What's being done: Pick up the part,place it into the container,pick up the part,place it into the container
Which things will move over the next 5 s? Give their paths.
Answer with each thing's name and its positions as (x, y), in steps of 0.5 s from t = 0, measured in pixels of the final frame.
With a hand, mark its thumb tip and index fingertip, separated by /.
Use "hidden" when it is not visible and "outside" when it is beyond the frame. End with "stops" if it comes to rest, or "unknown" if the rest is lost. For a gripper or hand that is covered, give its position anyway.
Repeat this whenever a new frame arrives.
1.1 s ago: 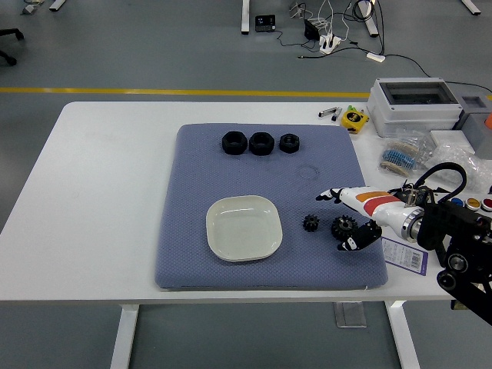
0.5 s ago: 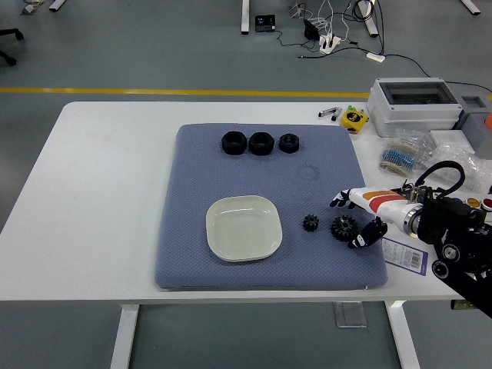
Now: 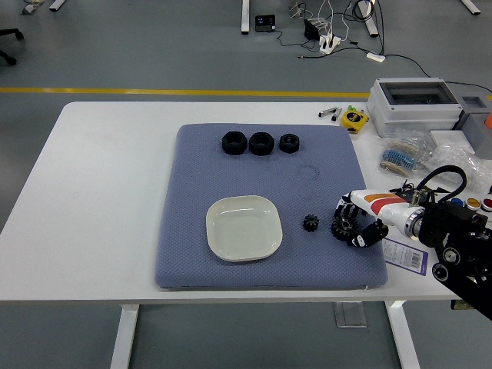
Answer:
large black gear: (344, 228) (345, 225) (320, 210) (269, 214) (246, 228) (245, 234) stops
five-fingered robot hand: (348, 242)/(335, 218) (350, 240)/(335, 215) (326, 224)/(309, 199) (278, 226)/(256, 205) (256, 238)/(233, 220) (256, 238)/(229, 205) (272, 225)/(245, 179) (303, 218)/(284, 178) (313, 228)/(298, 196) (308, 234)/(299, 214) (318, 231)/(305, 215)

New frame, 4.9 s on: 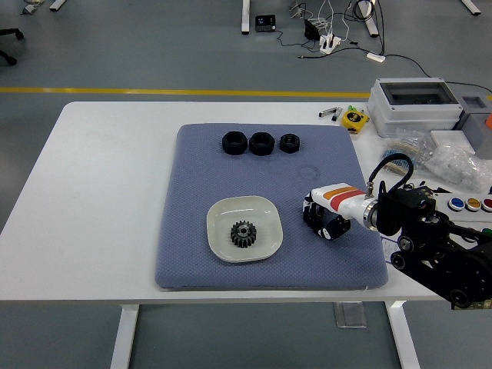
small black gear: (314, 221) (313, 214) (281, 202) (249, 218) (241, 227) stops
five-fingered robot hand: (318, 232)/(305, 216) (317, 225)/(303, 212) (283, 213)/(271, 201) (257, 231)/(239, 217) (248, 240)/(227, 224) (250, 242)/(225, 220) (249, 243)/(220, 214) (243, 243)/(220, 208) (251, 223)/(233, 179) (263, 183)/(266, 125) (303, 139)/(304, 112)

